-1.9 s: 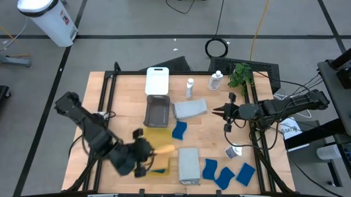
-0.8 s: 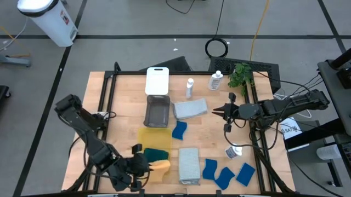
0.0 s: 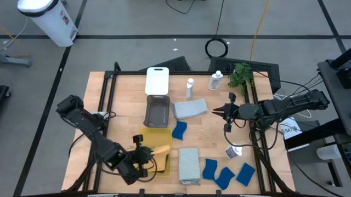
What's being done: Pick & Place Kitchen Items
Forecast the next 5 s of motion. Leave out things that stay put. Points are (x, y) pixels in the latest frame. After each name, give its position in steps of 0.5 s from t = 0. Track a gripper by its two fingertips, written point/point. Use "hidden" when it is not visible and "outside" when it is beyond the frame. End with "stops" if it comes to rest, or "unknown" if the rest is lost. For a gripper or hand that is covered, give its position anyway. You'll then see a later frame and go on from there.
orange folded cloth: (159, 157) (157, 153) (156, 150) (155, 150) stops
robot's left gripper: (156, 152)/(156, 153) (156, 145)/(156, 146) (155, 139)/(156, 145) (153, 133)/(155, 142) (151, 129)/(155, 138) (148, 133)/(152, 141) (149, 135)/(152, 143) (153, 140)/(156, 148) (154, 144)/(156, 152) (157, 140)/(158, 149) (152, 127)/(150, 138)

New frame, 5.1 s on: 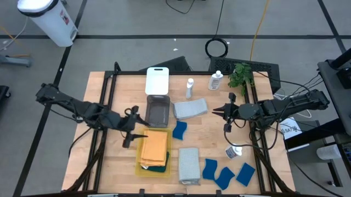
robot's left gripper: (151, 125)/(149, 136) (139, 111)/(138, 121) (136, 109)/(135, 118) (139, 112)/(138, 120) stops
robot's right gripper: (213, 111)/(213, 110) (210, 112)/(210, 111) (210, 112)/(210, 111) (208, 106)/(208, 105) (208, 104)/(208, 103) (208, 103)/(208, 103) (206, 108)/(206, 107) (203, 100)/(203, 98) (203, 103)/(209, 97) (199, 107)/(204, 102) (198, 106)/(201, 104)

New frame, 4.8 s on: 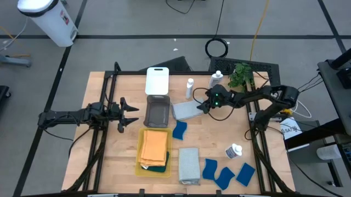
light grey folded cloth: (189, 109) (189, 109) (192, 108) (199, 107) (202, 110) (201, 113) (201, 118) (201, 124) (183, 125) (169, 134) (172, 163)
robot's right gripper: (198, 106)/(202, 103) (199, 105)/(200, 103) (201, 102)/(201, 101) (206, 102)/(206, 102) (207, 108)/(207, 108) (207, 110)/(207, 110) (205, 106)/(205, 106) (205, 113)/(205, 113) (188, 119)/(188, 119) (176, 129)/(176, 129) (174, 154)/(174, 154)

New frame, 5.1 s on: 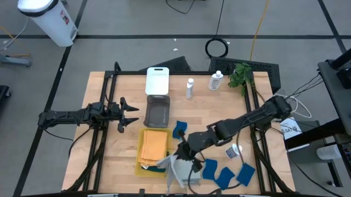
light grey folded cloth: (172, 169) (165, 167) (160, 157) (160, 156) (160, 160) (161, 154) (177, 136) (183, 134) (171, 151) (181, 147) (205, 138)
robot's right gripper: (172, 158)/(172, 158) (162, 153)/(162, 153) (157, 141)/(157, 141) (158, 141)/(158, 141) (156, 149)/(156, 149) (161, 149)/(161, 149) (182, 125)/(182, 125) (188, 124)/(188, 124) (176, 145)/(176, 145) (178, 150)/(178, 150) (217, 127)/(217, 127)

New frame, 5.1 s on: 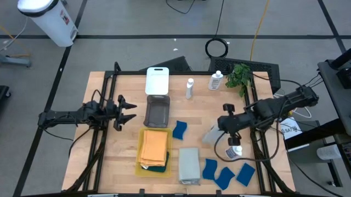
light grey folded cloth: (214, 134) (207, 137) (204, 142) (204, 143) (204, 143) (201, 144) (200, 144) (200, 138) (197, 127) (194, 124) (193, 126)
robot's left gripper: (137, 106)/(136, 115) (137, 105)/(136, 112) (143, 103)/(141, 111) (186, 120)/(184, 135) (207, 124)/(205, 139) (209, 124)/(206, 139) (207, 131)/(206, 138) (204, 130)/(204, 130) (199, 118)/(199, 119) (194, 111)/(194, 112) (192, 118)/(192, 119)
robot's right gripper: (218, 128)/(218, 128) (213, 133)/(213, 133) (210, 136)/(210, 136) (209, 137)/(209, 136) (209, 137)/(209, 136) (206, 137)/(206, 137) (205, 137)/(205, 137) (207, 133)/(207, 132) (219, 126)/(218, 117) (213, 126)/(212, 116) (208, 126)/(206, 114)

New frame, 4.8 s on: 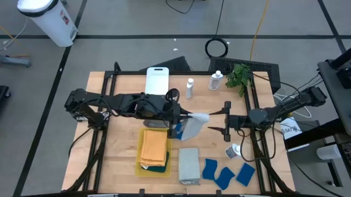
light grey folded cloth: (193, 125) (192, 127) (192, 127) (192, 125) (193, 125) (193, 125) (193, 128) (193, 120) (194, 110) stops
robot's left gripper: (193, 114)/(193, 114) (192, 119)/(192, 120) (192, 117)/(192, 118) (193, 114)/(193, 114) (193, 112)/(193, 116) (191, 102)/(192, 115) (189, 110)/(188, 123) (194, 132)/(191, 145) (191, 117)/(192, 128) (196, 110)/(197, 117) (193, 106)/(194, 112)
robot's right gripper: (208, 125)/(209, 114) (204, 129)/(201, 117) (197, 133)/(193, 122) (192, 125)/(191, 120) (192, 124)/(192, 124) (191, 123)/(191, 123) (190, 121)/(190, 121) (189, 116)/(189, 116) (196, 100)/(196, 100) (195, 100)/(195, 100) (193, 105)/(193, 105)

